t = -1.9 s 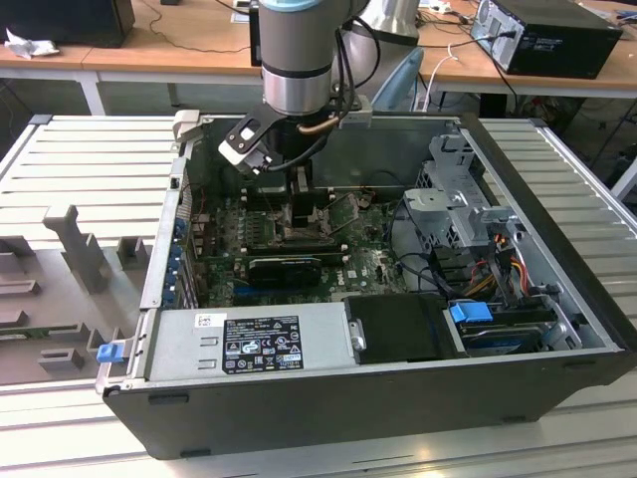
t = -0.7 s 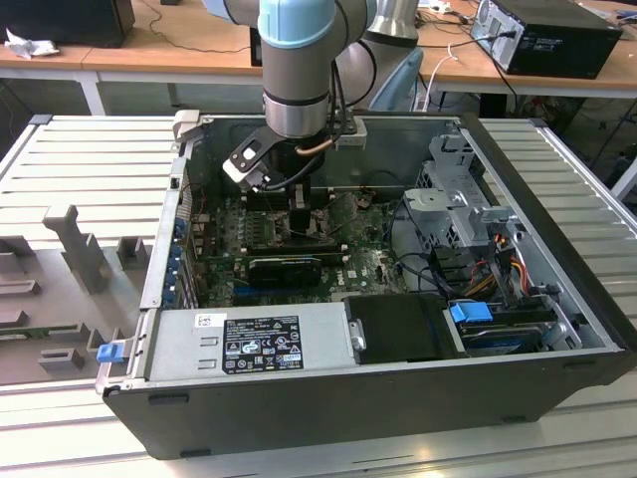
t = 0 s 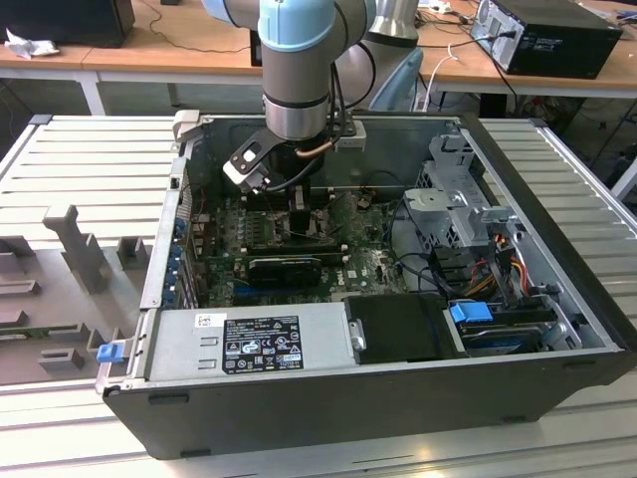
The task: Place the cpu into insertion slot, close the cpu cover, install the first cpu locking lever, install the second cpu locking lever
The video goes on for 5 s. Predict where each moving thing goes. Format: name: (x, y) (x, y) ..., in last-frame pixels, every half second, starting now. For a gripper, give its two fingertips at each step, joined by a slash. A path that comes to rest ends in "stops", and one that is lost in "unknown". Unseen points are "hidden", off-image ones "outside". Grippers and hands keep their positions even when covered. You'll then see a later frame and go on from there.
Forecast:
gripper: (298, 239)/(296, 219) (298, 240)/(296, 217) (299, 239)/(297, 216) (300, 238)/(298, 215) (300, 238)/(298, 216) (300, 236)/(298, 213) (300, 232)/(298, 209) (301, 227)/(299, 205) (300, 220)/(299, 210) (300, 213)/(300, 213) (300, 211)/(300, 211)

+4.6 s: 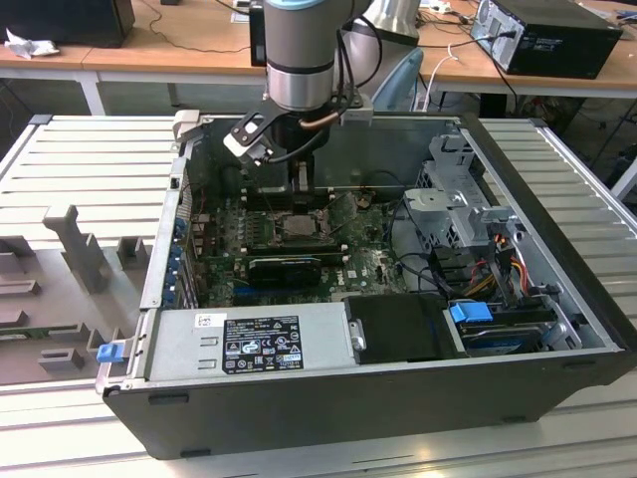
gripper: (300, 213)/(300, 213) (300, 211)/(300, 211) (300, 209)/(300, 209) (301, 207)/(301, 207) (304, 207)/(304, 207) (308, 207)/(308, 207) (308, 199)/(308, 199) (321, 198)/(321, 198) (335, 198)/(334, 198) (344, 198)/(344, 198) (354, 198)/(354, 198)

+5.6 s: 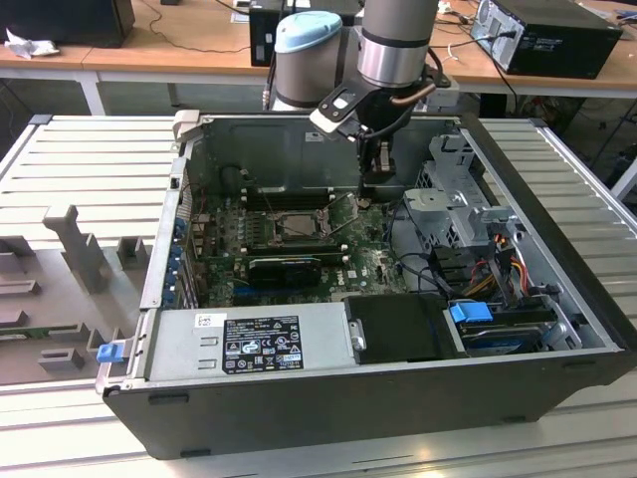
metal CPU cover frame: (340, 213) (340, 213) (340, 213) (340, 213) (340, 213) (339, 212) (338, 211) (337, 210) (334, 209) (330, 208) (327, 208)
gripper: (365, 198)/(365, 197) (373, 197)/(373, 197) (381, 198)/(381, 198) (382, 202)/(382, 201) (376, 205)/(376, 205) (374, 208)/(374, 208) (368, 209)/(368, 209) (358, 209)/(358, 209) (353, 210)/(353, 209) (348, 210)/(348, 210) (344, 210)/(344, 210)

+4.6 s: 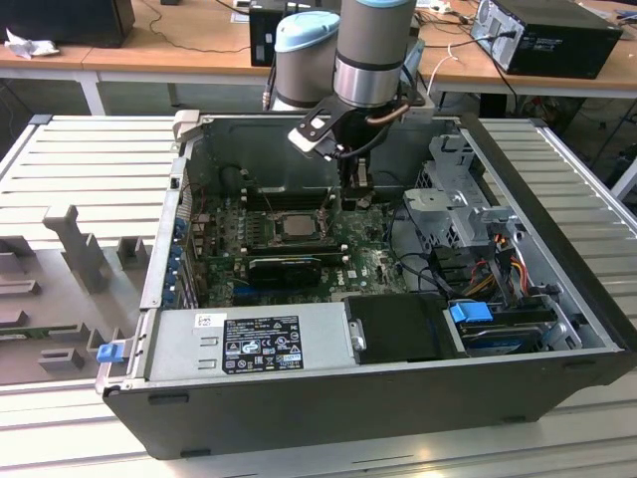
metal CPU cover frame: (329, 208) (327, 207) (323, 207) (318, 208) (309, 217) (300, 225) stops
gripper: (347, 210)/(346, 210) (343, 210)/(343, 210) (338, 210)/(338, 210) (332, 210)/(331, 210) (322, 211)/(322, 210) (319, 215)/(319, 215) (312, 219)/(312, 218) (305, 219)/(305, 219) (301, 219)/(301, 219) stops

